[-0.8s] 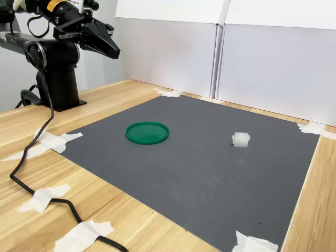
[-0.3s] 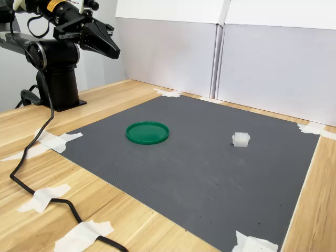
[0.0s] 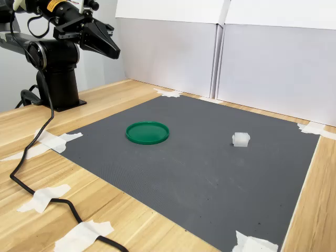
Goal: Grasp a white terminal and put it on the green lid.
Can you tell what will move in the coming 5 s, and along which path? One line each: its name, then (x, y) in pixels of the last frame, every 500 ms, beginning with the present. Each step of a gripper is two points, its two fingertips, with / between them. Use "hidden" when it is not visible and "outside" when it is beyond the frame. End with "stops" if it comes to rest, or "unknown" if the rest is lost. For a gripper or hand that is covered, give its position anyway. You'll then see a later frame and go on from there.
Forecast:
white terminal: (241, 140) (241, 140) (241, 140) (241, 140) (241, 140) (241, 140) (241, 140) (241, 140) (241, 140) (241, 140) (238, 130)
black robot gripper: (117, 55)/(119, 54) (124, 46)/(127, 45) (137, 41)/(139, 41) (152, 45)/(155, 44) (175, 54)/(175, 52) (212, 60)/(204, 56) (238, 86)/(226, 79) (248, 123)/(236, 112) (247, 144)/(236, 131) (247, 147)/(239, 138) (243, 136)/(237, 130)

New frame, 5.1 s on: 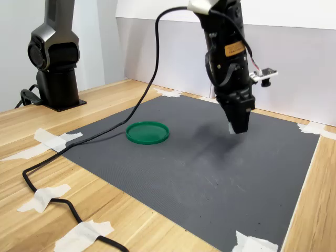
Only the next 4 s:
white terminal: (237, 127) (226, 71) (181, 89) (161, 101) (148, 113) (145, 121) (143, 126) stops
black robot gripper: (242, 132)/(236, 127) (233, 75)/(227, 71) (184, 94)/(182, 89) (165, 106)/(163, 101) (152, 118)/(150, 113) (148, 127)/(147, 121) (151, 122)/(150, 113) (151, 80)/(150, 73) outside

